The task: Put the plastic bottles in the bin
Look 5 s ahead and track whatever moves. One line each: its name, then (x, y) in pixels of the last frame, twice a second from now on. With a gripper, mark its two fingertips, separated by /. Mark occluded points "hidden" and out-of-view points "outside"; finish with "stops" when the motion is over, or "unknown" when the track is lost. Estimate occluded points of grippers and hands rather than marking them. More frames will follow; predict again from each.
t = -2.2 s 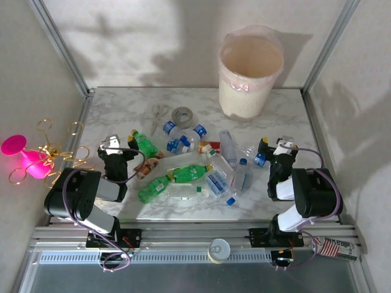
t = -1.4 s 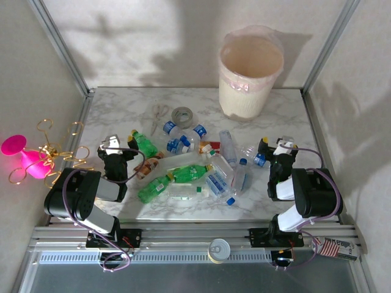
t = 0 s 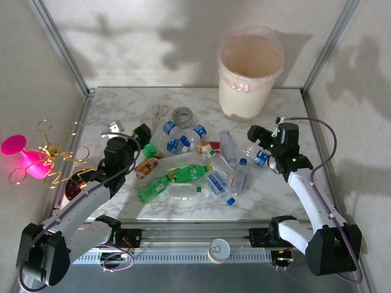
clear bottle with blue cap: (241, 178) (241, 178) (241, 178) (242, 177) (247, 140) hidden hidden hidden hidden hidden hidden
robot's left gripper: (126, 134)/(143, 125) (175, 144)/(193, 141) (174, 141)/(193, 138) (169, 142)/(188, 137) (156, 134)/(173, 127) (139, 144)/(155, 134) (129, 151)/(144, 141) (124, 154)/(139, 144) (122, 157)/(138, 145) (129, 149)/(146, 137) (131, 149)/(146, 138)
robot's right gripper: (253, 129)/(271, 138) (240, 167)/(257, 176) (234, 177)/(249, 186) (236, 181)/(246, 186) (241, 152)/(250, 155) (241, 80)/(251, 82) (247, 52)/(256, 55) (241, 52)/(261, 56) (244, 69)/(265, 72) (232, 130)/(250, 133) (231, 135)/(249, 139)

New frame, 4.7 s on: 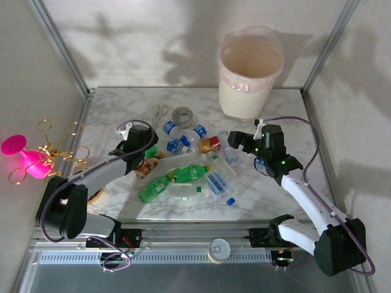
green bottle with yellow cap: (145, 145) (145, 145) (143, 146) (170, 137) (195, 131) (206, 137) (205, 136) (235, 79) (247, 47) hidden hidden
robot's left gripper: (131, 144)/(149, 133) (132, 151)/(147, 141) (136, 150)/(146, 143) (158, 125)/(169, 123) (195, 136)/(206, 142) (203, 142)/(214, 149) (193, 136)/(212, 145) (151, 139)/(170, 136) (140, 151)/(156, 143) (139, 153)/(155, 145) (143, 154)/(159, 146)
robot's right gripper: (231, 135)/(250, 138) (231, 136)/(249, 139) (229, 140)/(247, 143) (218, 138)/(232, 138) (207, 128)/(217, 125) (200, 132)/(208, 129) (203, 127)/(210, 126) (234, 65)/(245, 67) (247, 35)/(259, 39) (241, 49)/(256, 54) (246, 45)/(266, 50)

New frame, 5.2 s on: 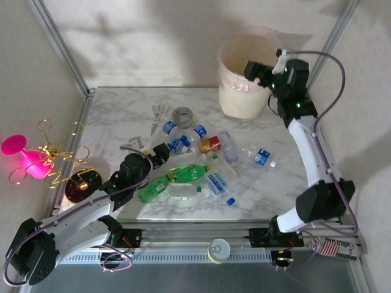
blue-label bottle with white cap: (258, 156) (258, 156) (257, 157) (253, 159) (252, 159) (255, 157) (255, 149) (252, 136) (250, 102) (251, 56) (250, 44)
robot's left gripper: (147, 151)/(164, 144) (160, 144)/(177, 138) (166, 143)/(182, 137) (165, 142)/(181, 136) (166, 143)/(181, 136) (162, 141)/(178, 134) (161, 142)/(177, 134) (161, 141)/(177, 134) (151, 145)/(167, 137) (144, 149)/(157, 140) (136, 153)/(150, 143)
robot's right gripper: (250, 64)/(271, 69) (247, 131)/(267, 136) (248, 145)/(268, 150) (244, 147)/(263, 154) (240, 153)/(259, 159) (247, 156)/(266, 160) (250, 160)/(264, 161) (247, 144)/(260, 146) (239, 114)/(250, 115) (241, 52)/(254, 53) (241, 51)/(253, 52)

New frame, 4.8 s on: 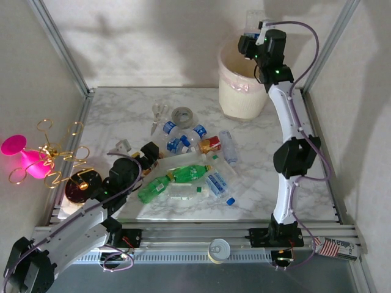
blue-label bottle with white cap: (252, 33) (246, 60) hidden hidden hidden hidden hidden hidden hidden hidden hidden
green bottle with yellow cap: (154, 189) (154, 189) (154, 189) (154, 189) (155, 189) (156, 192) (154, 191) (155, 176) (167, 156) (185, 146) (200, 141)
brown-label bottle: (147, 167) (147, 167) (147, 167) (147, 167) (147, 167) (145, 163) (143, 160) (141, 157) stops
robot's left gripper: (139, 152)/(152, 143) (135, 154)/(150, 144) (136, 157)/(152, 148) (141, 169)/(160, 162) (145, 182)/(164, 176) (147, 192)/(163, 187) (147, 196)/(162, 191) (149, 189)/(160, 185) (165, 158)/(175, 156) (186, 152)/(196, 154) (191, 155)/(201, 157)
robot's right gripper: (244, 39)/(256, 41) (236, 55)/(256, 58) (241, 54)/(264, 57) (230, 115)/(250, 116) (229, 133)/(246, 136) (229, 133)/(247, 137) (228, 134)/(246, 139) (225, 132)/(241, 136) (207, 137)/(220, 136) (191, 142)/(202, 139) (186, 146)/(193, 143)

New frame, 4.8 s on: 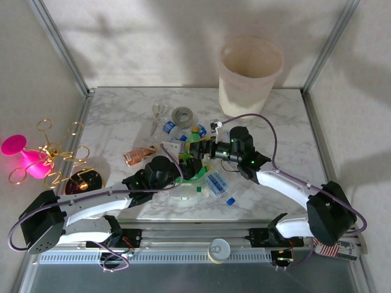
green bottle with yellow cap: (192, 147) (210, 131) (229, 115) (241, 85) (250, 62) hidden hidden hidden hidden hidden hidden
clear bluish bottle: (228, 148) (228, 148) (228, 148) (228, 148) (228, 148) (228, 148) (228, 148) (228, 148) (229, 148) (233, 146) (237, 138)
robot's left gripper: (191, 154)/(201, 157) (186, 152)/(203, 156) (163, 150)/(180, 146) (144, 161)/(155, 150) (148, 166)/(161, 156) (157, 163)/(173, 156) (165, 156)/(181, 149) (169, 152)/(184, 145) (167, 150)/(182, 142) (163, 152)/(179, 144) (163, 152)/(179, 144)
robot's right gripper: (187, 146)/(196, 143) (189, 143)/(196, 141) (225, 107)/(233, 109) (256, 41)/(265, 44) (243, 50)/(260, 56) (244, 49)/(262, 53) (226, 108)/(245, 108) (225, 148)/(243, 150) (225, 152)/(241, 153) (228, 155)/(240, 155) (230, 149)/(240, 149)

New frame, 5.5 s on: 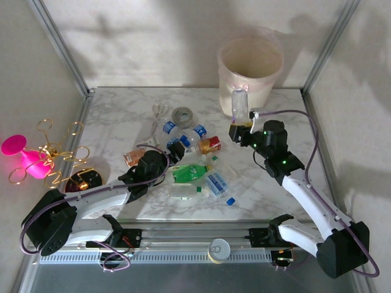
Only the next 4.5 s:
clear bluish bottle: (240, 114) (253, 70) (256, 47) (246, 54) hidden hidden hidden hidden hidden hidden
robot's left gripper: (164, 151)/(179, 144) (160, 155)/(175, 147) (159, 155)/(174, 148) (155, 157)/(169, 148) (144, 151)/(160, 141) (124, 146)/(140, 133) (121, 145)/(138, 133) (127, 151)/(144, 141) (132, 163)/(150, 153) (131, 167)/(149, 158)
robot's right gripper: (231, 125)/(241, 124) (243, 76)/(254, 76) (246, 49)/(257, 52) (239, 45)/(257, 50) (234, 64)/(255, 67) (213, 126)/(231, 127) (210, 137)/(228, 138) (209, 139)/(227, 139) stops

